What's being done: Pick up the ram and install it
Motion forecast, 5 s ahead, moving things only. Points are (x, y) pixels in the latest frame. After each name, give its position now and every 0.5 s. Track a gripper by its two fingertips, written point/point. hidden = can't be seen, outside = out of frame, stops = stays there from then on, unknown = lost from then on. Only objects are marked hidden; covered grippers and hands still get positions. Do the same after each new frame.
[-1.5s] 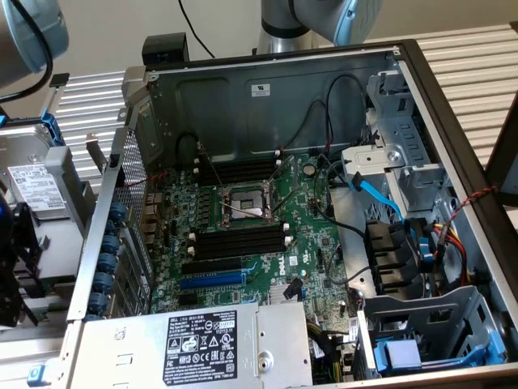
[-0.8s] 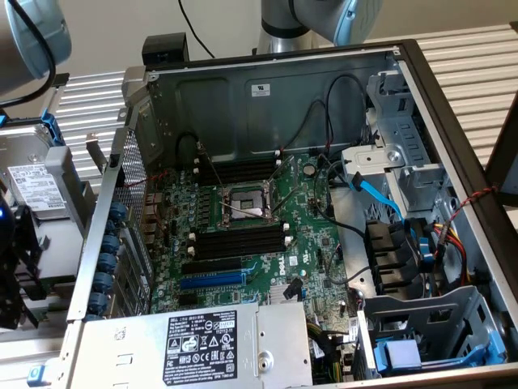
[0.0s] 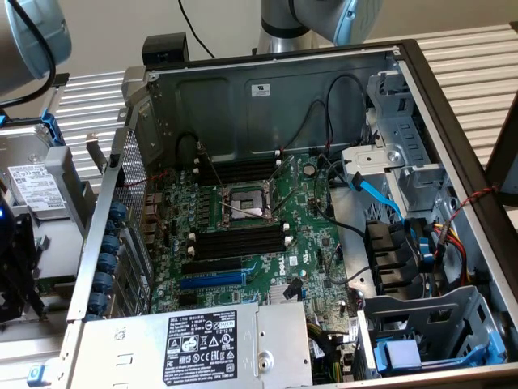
green RAM stick: (6, 307) (5, 305) (4, 302) (3, 300) (1, 289) (0, 278) (0, 262) (0, 255) (0, 249) (0, 231) (0, 215)
black two-finger gripper: (41, 314)/(42, 308) (38, 309)/(38, 303) (34, 304)/(35, 299) (30, 299)/(31, 294) (21, 287)/(22, 282) (11, 275)/(12, 270) (2, 260)/(2, 255) (0, 254)/(0, 249) (0, 247)/(0, 242) outside outside

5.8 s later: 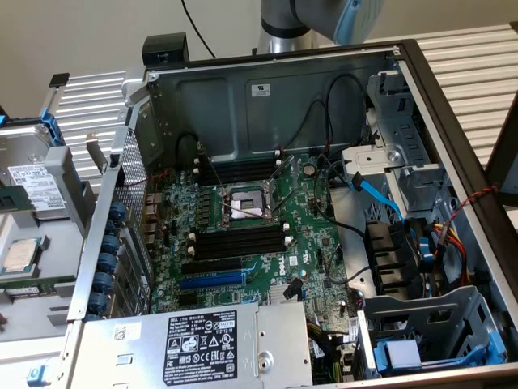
green RAM stick: (0, 199) (0, 186) (6, 175) (20, 170) (33, 164) (47, 158) (67, 154) (89, 151) (108, 148) (125, 146) (140, 146)
black two-finger gripper: outside outside (7, 173)/(9, 168) (24, 167)/(27, 162) (42, 162)/(44, 157) (59, 157)/(61, 151) (80, 152)/(83, 147) (103, 148)/(105, 143) (123, 146)/(125, 141) (141, 145)/(142, 140) (157, 144)/(158, 139)

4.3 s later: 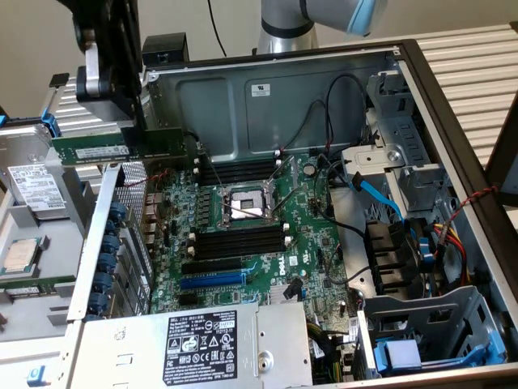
green RAM stick: (119, 147) (134, 146) (150, 145) (165, 142) (181, 140) (197, 137) (210, 135) (213, 131) (215, 128) (218, 124) (220, 121)
black two-finger gripper: (134, 145)/(136, 140) (151, 144)/(152, 139) (167, 143)/(167, 138) (183, 140)/(183, 136) (199, 138)/(199, 133) (215, 136)/(215, 131) (229, 134)/(229, 129) (231, 130)/(231, 125) (232, 126)/(232, 122) (234, 123)/(234, 118) (236, 119)/(236, 114)

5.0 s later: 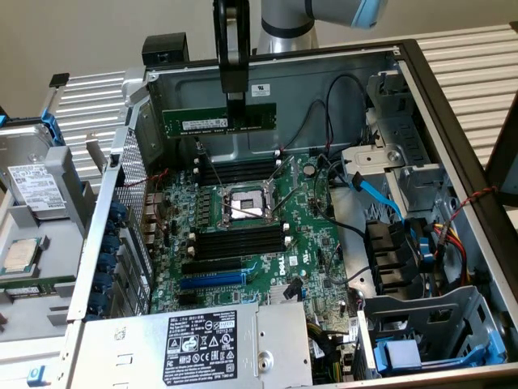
green RAM stick: (220, 121) (221, 126) (222, 132) (223, 137) (224, 142) (227, 149) (228, 155) (229, 160) (230, 165) (231, 170) (232, 176)
black two-finger gripper: (236, 119)/(236, 114) (237, 125)/(237, 120) (238, 130)/(238, 125) (239, 135)/(239, 130) (240, 141)/(240, 136) (242, 147)/(242, 143) (243, 153)/(243, 149) (244, 158)/(244, 153) (244, 163)/(244, 158) (245, 169)/(245, 164) (246, 174)/(246, 169)

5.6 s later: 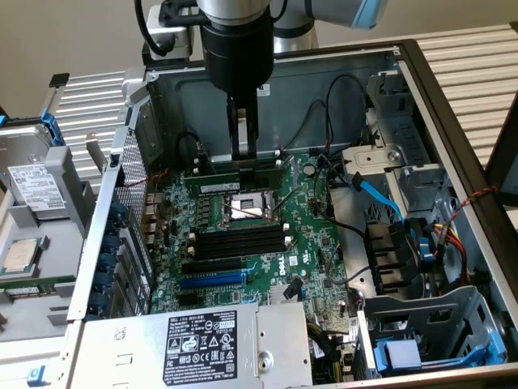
green RAM stick: (233, 183) (234, 190) (235, 196) (236, 200) (236, 203) (235, 206) (235, 207) (235, 209) (236, 213) (237, 217) (238, 220)
black two-finger gripper: (247, 182)/(247, 177) (247, 188)/(247, 183) (248, 194)/(248, 189) (249, 198)/(249, 193) (249, 201)/(249, 196) (249, 204)/(249, 199) (249, 206)/(249, 201) (249, 208)/(249, 203) (250, 212)/(250, 207) (251, 216)/(251, 211) (252, 220)/(252, 215)

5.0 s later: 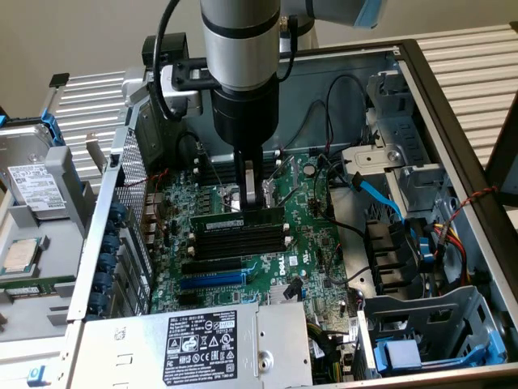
green RAM stick: (238, 220) (238, 223) (239, 225) (239, 225) (239, 225) (239, 226) (239, 228) stops
black two-finger gripper: (252, 220)/(252, 215) (252, 222)/(252, 217) (253, 224)/(253, 219) (253, 224)/(253, 219) (253, 224)/(253, 220) (252, 226)/(252, 221) (252, 227)/(252, 222) (251, 228)/(251, 223) stops

